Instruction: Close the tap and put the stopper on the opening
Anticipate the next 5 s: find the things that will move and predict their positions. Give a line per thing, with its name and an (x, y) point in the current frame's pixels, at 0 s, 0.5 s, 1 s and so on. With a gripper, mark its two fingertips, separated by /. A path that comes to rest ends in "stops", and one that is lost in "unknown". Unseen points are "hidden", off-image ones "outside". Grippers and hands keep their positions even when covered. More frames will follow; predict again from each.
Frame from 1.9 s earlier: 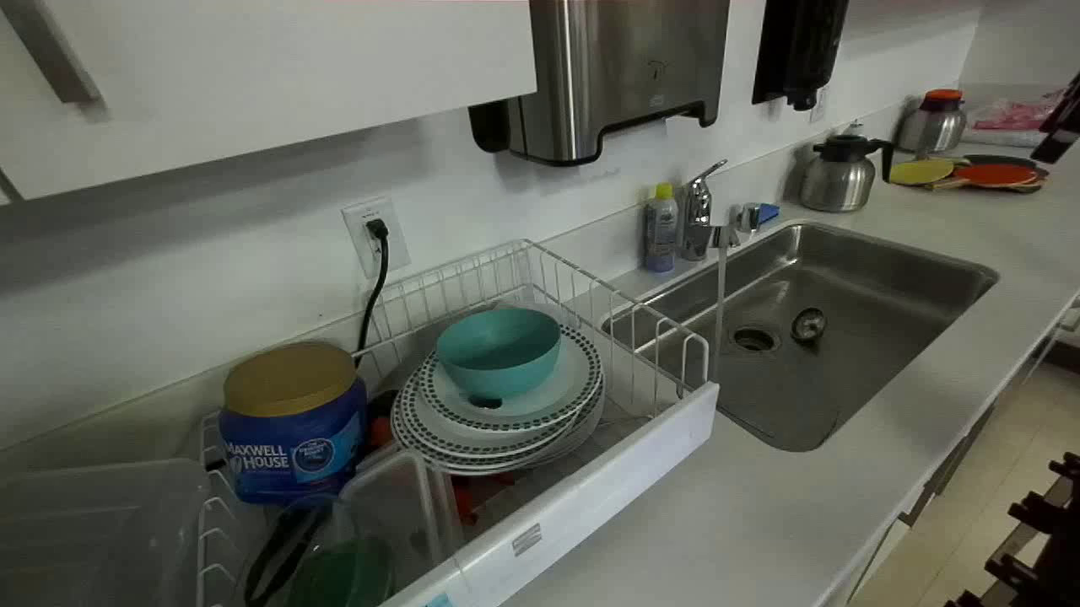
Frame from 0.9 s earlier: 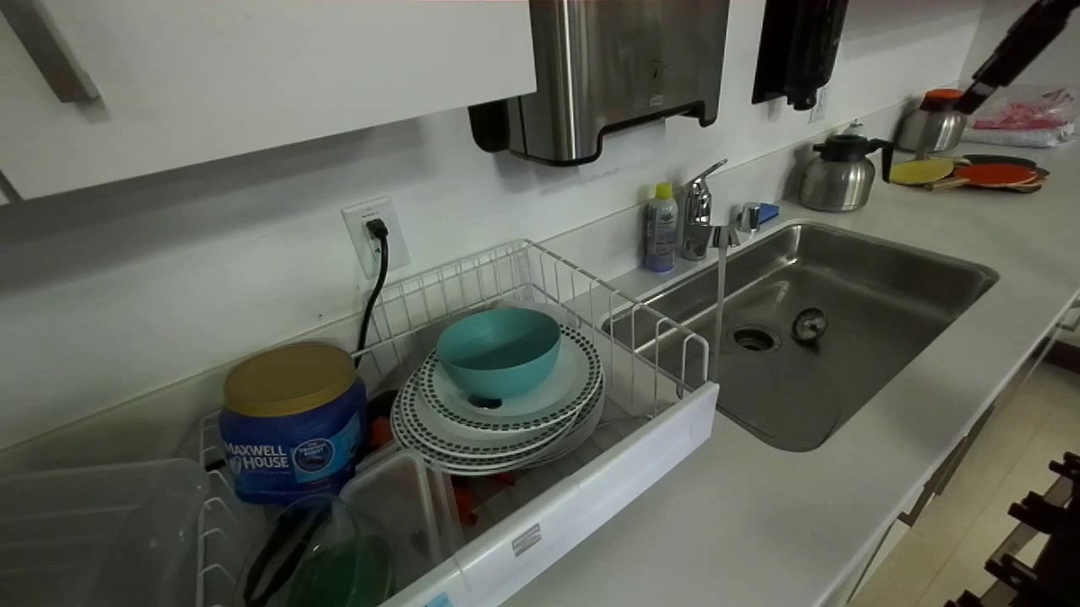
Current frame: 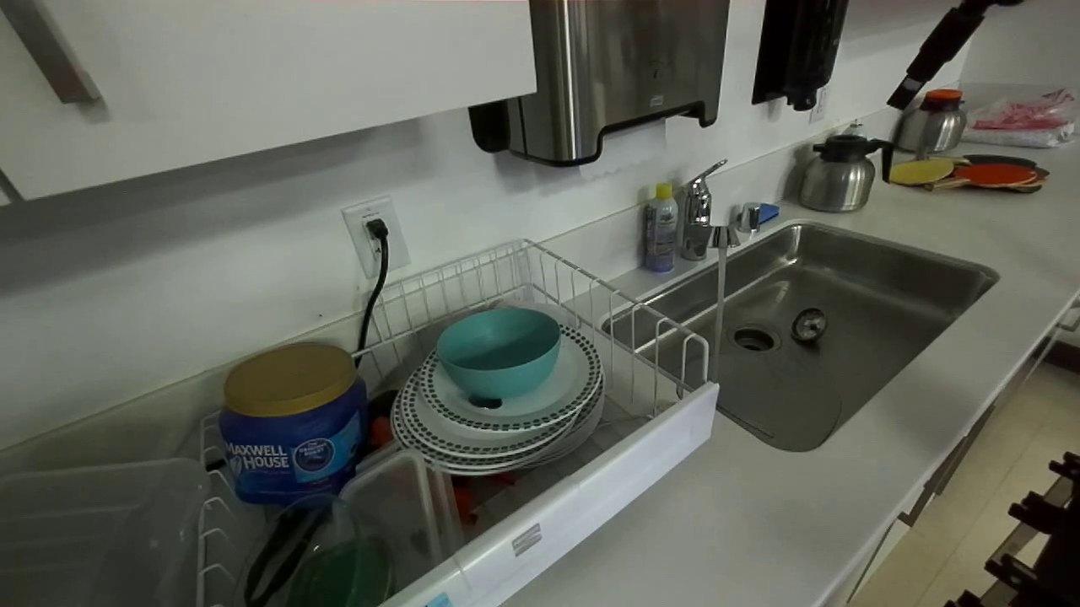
gripper: (911, 82)/(895, 104) (874, 66)/(855, 85) (819, 60)/(801, 82) (782, 94)/(764, 115) (776, 98)/(757, 118) (753, 120)/(735, 137) (730, 139)/(723, 144) (716, 147)/(716, 147) (712, 157)/(712, 157) (716, 161)/(716, 162) (726, 175)/(726, 175)

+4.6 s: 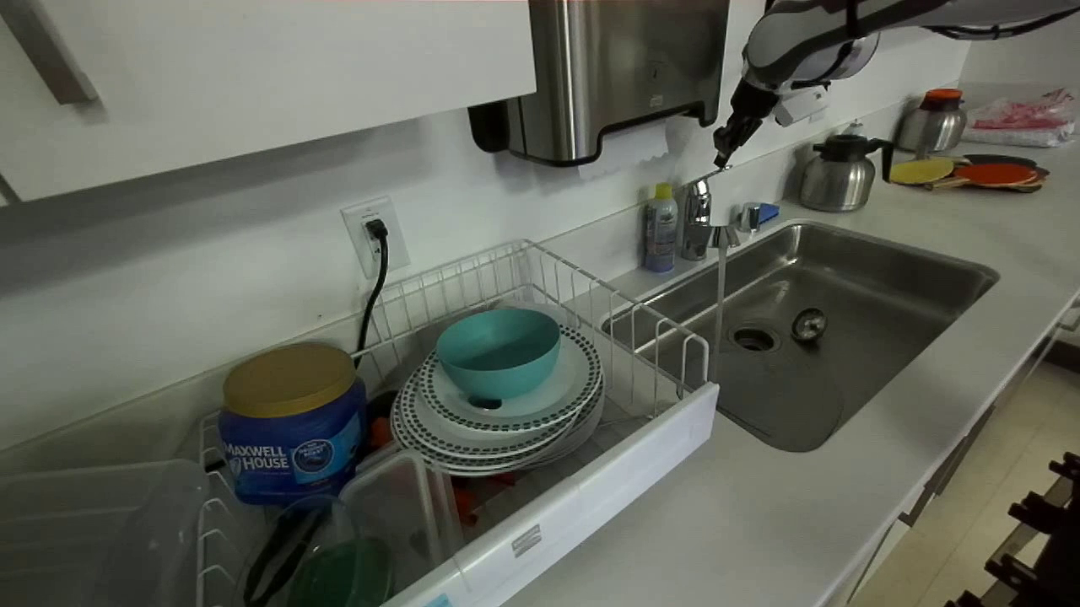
gripper: (718, 164)/(718, 164) (728, 178)/(728, 178) (729, 178)/(728, 179) (756, 152)/(756, 152) (803, 175)/(803, 175) (812, 230)/(808, 232) (825, 240)/(799, 250) (827, 239)/(799, 249) (852, 251)/(813, 265) (853, 268)/(813, 284) (847, 286)/(806, 304)

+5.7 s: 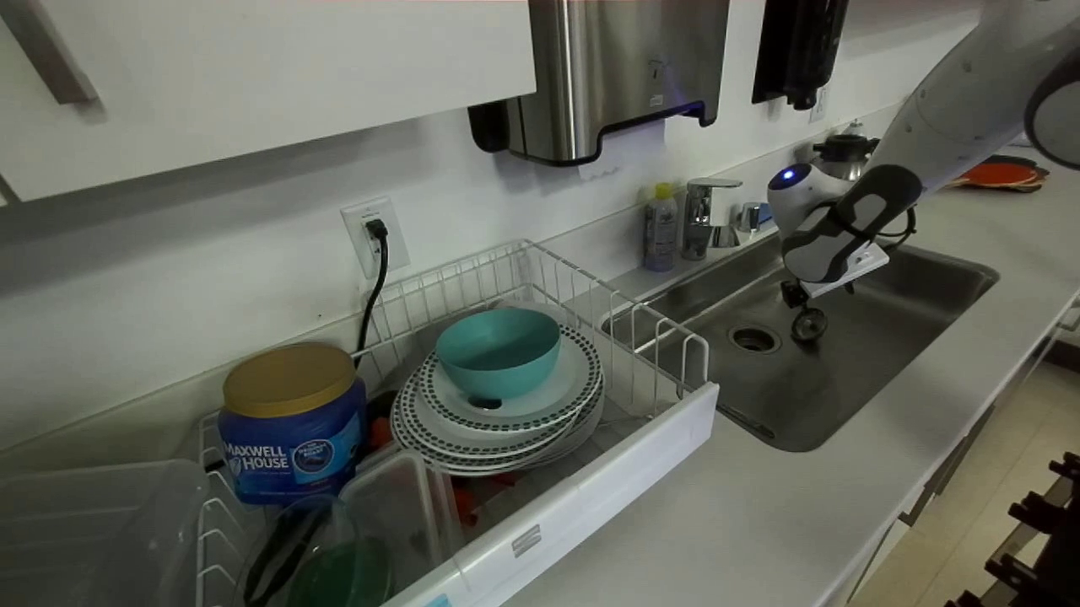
round metal sink stopper: (808, 325) (808, 325) (808, 325) (808, 325) (808, 325) (819, 322) (823, 320) (820, 312) (798, 303) (775, 303) (767, 304)
gripper: (846, 290)/(806, 310) (847, 291)/(808, 312) (848, 291)/(810, 312) (851, 292)/(813, 314) (850, 296)/(821, 313) (838, 303)/(831, 307) (834, 304)/(833, 305) (831, 297)/(829, 298) (810, 289)/(809, 290) (786, 291)/(784, 292) (780, 292)/(779, 292)

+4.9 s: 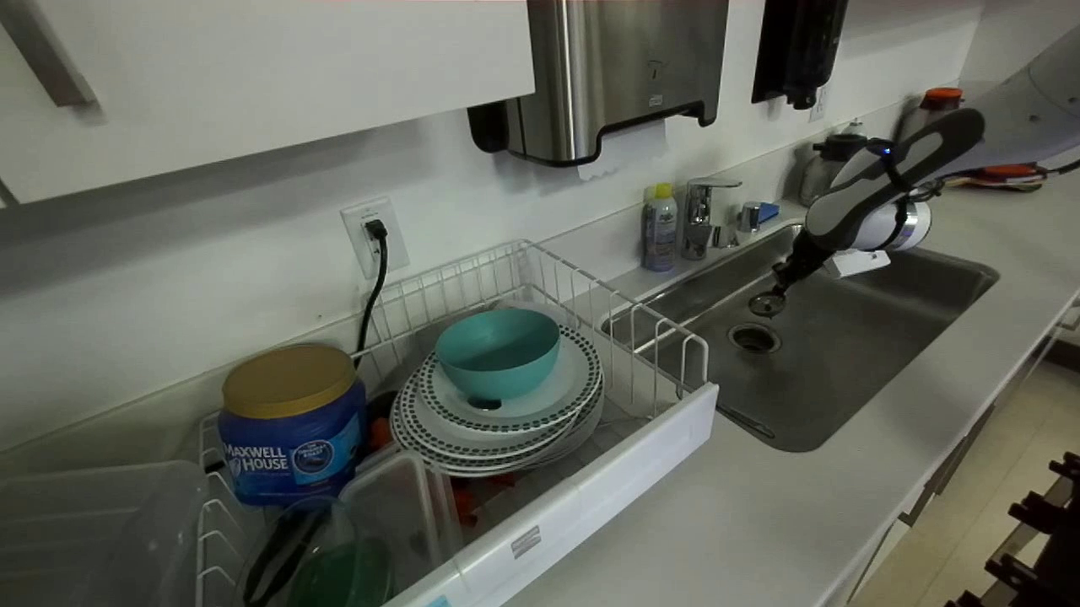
round metal sink stopper: (766, 303) (767, 307) (763, 310) (757, 318) (753, 329) (751, 332) stops
gripper: (778, 291)/(777, 291) (779, 294)/(778, 294) (775, 297)/(773, 297) (767, 306)/(766, 306) (763, 316)/(763, 317) (761, 319)/(761, 320) (764, 321)/(763, 321) (765, 324)/(765, 325) (764, 327)/(763, 327) (764, 326)/(759, 328) (773, 308)/(756, 317)

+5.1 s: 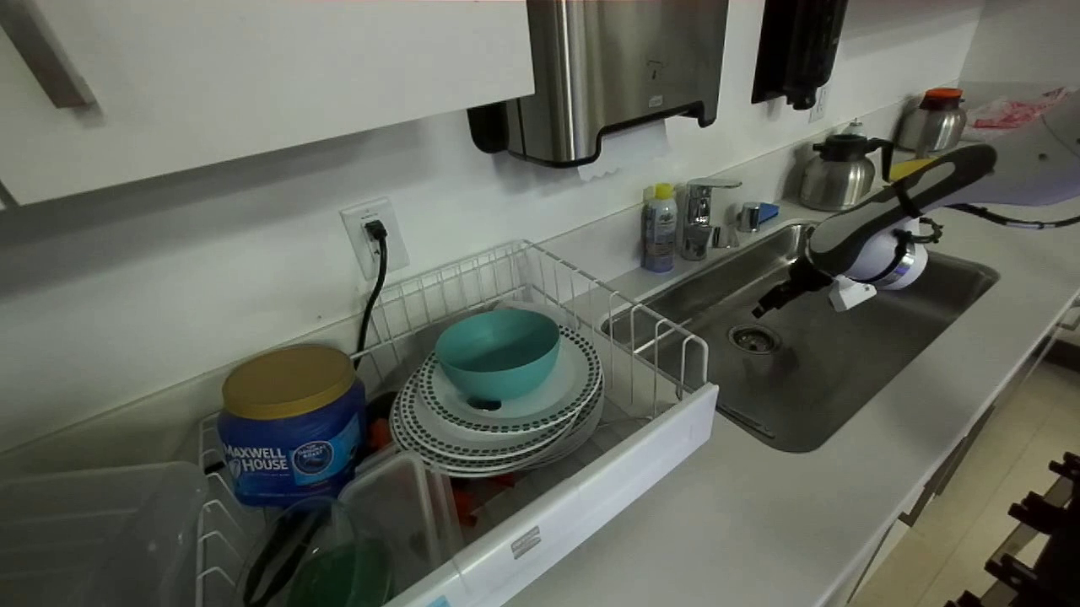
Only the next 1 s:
gripper: (775, 306)/(757, 315) (799, 296)/(780, 308) (822, 284)/(801, 298)

